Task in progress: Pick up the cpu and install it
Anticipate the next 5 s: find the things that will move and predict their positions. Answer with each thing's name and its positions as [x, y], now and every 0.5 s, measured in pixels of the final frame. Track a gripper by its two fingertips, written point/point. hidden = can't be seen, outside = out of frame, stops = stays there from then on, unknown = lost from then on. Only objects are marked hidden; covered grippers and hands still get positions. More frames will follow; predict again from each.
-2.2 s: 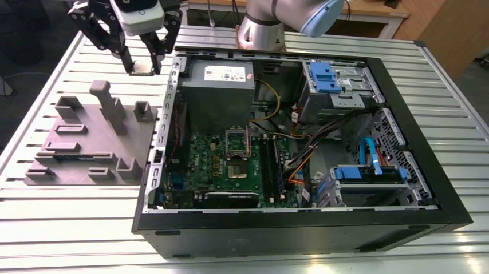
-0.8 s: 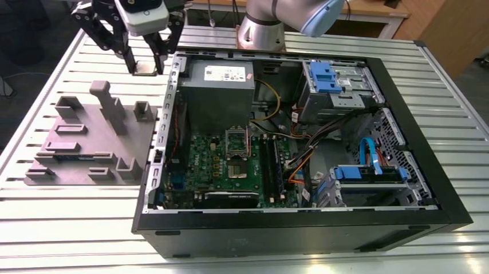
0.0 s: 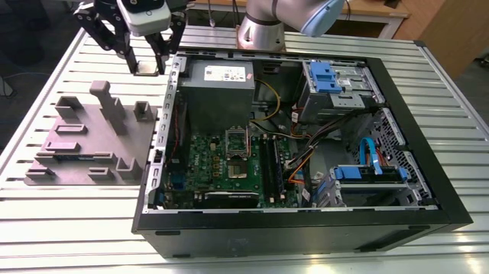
square silver CPU chip: [147, 68] [149, 68] [150, 68] [151, 68] [153, 68] [155, 68] [158, 68] [163, 68] [168, 68] stops
gripper: [162, 74]/[138, 73] [163, 74]/[138, 73] [164, 74]/[139, 73] [165, 74]/[141, 73] [167, 74]/[143, 73] [169, 74]/[145, 74] [172, 74]/[148, 74] [176, 75]/[152, 74] [182, 75]/[159, 74] stops

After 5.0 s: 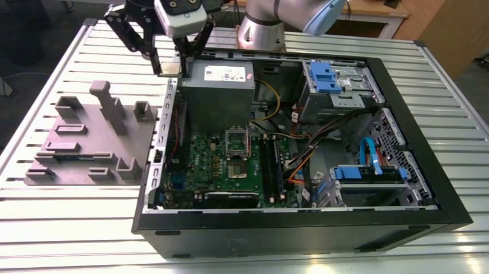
square silver CPU chip: [170, 68] [170, 71] [170, 72] [170, 72] [173, 72] [175, 72] [177, 72] [178, 73] [180, 73] stops
gripper: [185, 75]/[161, 74] [184, 78]/[160, 77] [184, 79]/[160, 78] [184, 79]/[160, 78] [186, 79]/[162, 78] [188, 79]/[164, 78] [190, 79]/[166, 78] [191, 79]/[168, 78] [193, 79]/[169, 78] stops

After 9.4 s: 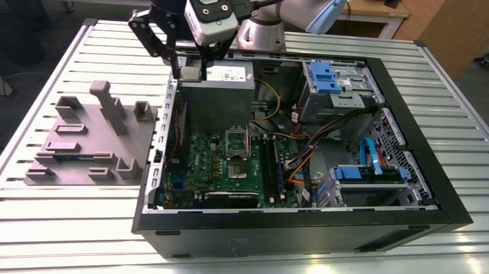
square silver CPU chip: [190, 73] [191, 73] [193, 73] [194, 74] [195, 74] [197, 74] [198, 74] [199, 74] [201, 74] stops
gripper: [204, 80]/[180, 79] [204, 80]/[180, 79] [205, 80]/[182, 79] [207, 80]/[183, 79] [208, 80]/[185, 79] [210, 80]/[186, 79] [211, 80]/[188, 79] [212, 80]/[189, 79] [214, 80]/[190, 79] stops

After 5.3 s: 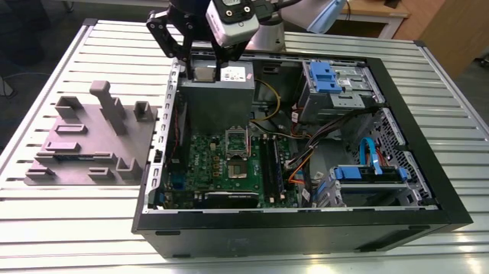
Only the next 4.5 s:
square silver CPU chip: [204, 74] [205, 74] [206, 74] [208, 74] [213, 74] [217, 75] [222, 75] [230, 75] [238, 76] [248, 76]
gripper: [217, 80]/[194, 79] [218, 80]/[195, 79] [219, 80]/[196, 79] [221, 80]/[197, 79] [225, 80]/[202, 79] [230, 80]/[206, 79] [234, 80]/[211, 79] [240, 81]/[217, 80] [248, 81]/[225, 80] [258, 81]/[235, 80]

